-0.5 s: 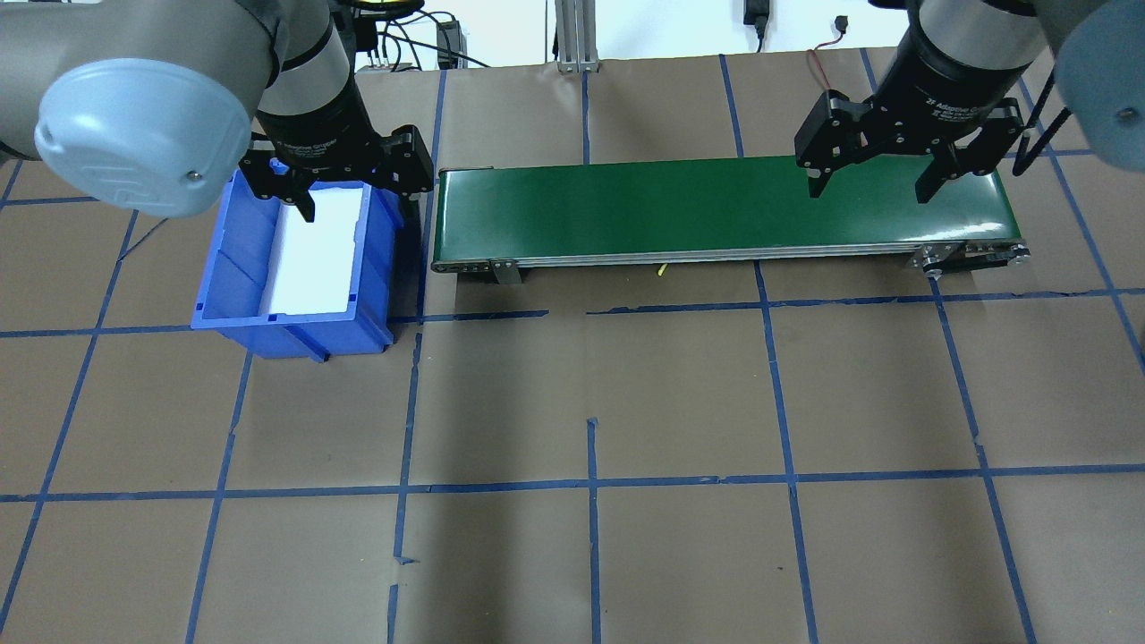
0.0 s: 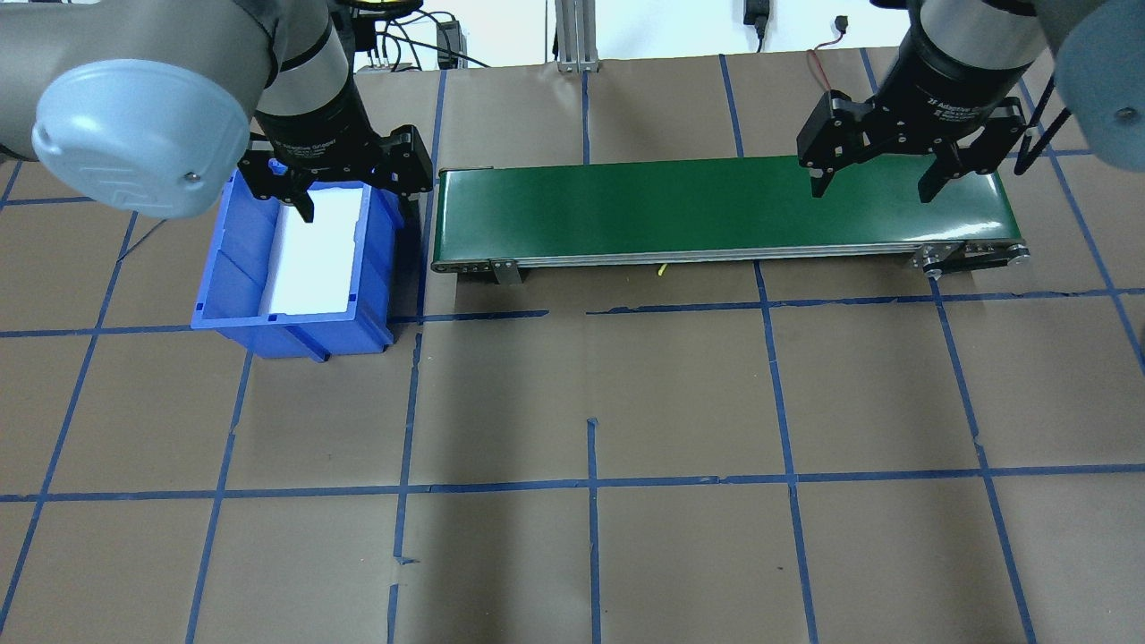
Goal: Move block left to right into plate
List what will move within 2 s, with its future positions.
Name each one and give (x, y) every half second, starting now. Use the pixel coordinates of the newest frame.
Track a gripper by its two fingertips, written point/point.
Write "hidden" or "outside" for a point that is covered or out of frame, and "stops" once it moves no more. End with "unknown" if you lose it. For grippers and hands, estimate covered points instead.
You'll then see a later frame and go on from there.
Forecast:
robot's right gripper: (818, 189)/(918, 194) (822, 187)/(922, 192) (824, 192)/(924, 197) (833, 201)/(935, 205) (845, 195)/(950, 198)

